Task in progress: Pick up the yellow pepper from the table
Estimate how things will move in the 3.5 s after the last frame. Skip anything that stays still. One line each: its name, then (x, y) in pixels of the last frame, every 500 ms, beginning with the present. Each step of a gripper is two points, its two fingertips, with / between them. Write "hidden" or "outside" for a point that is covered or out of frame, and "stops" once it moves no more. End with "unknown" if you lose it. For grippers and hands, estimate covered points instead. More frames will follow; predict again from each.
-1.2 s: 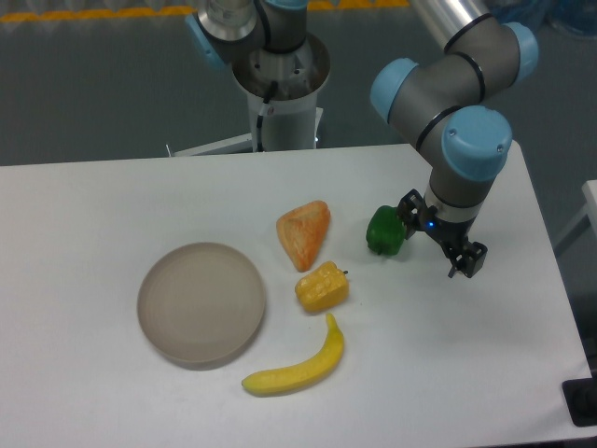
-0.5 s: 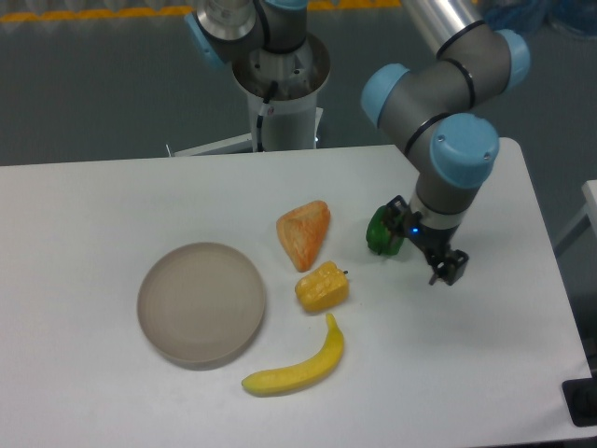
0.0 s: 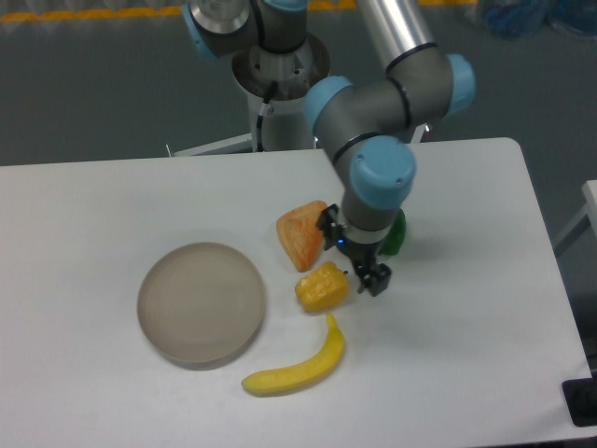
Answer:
yellow pepper: (322, 287) (322, 287) (331, 286) (381, 277) (434, 271) (439, 278) (439, 282) (439, 284)
gripper: (361, 289)/(329, 249) (334, 294)/(305, 257) (327, 288)/(318, 277) (383, 270)/(383, 270) (439, 263)/(439, 263) (441, 273)/(441, 273) (447, 276)/(447, 276) (442, 278)/(442, 278)

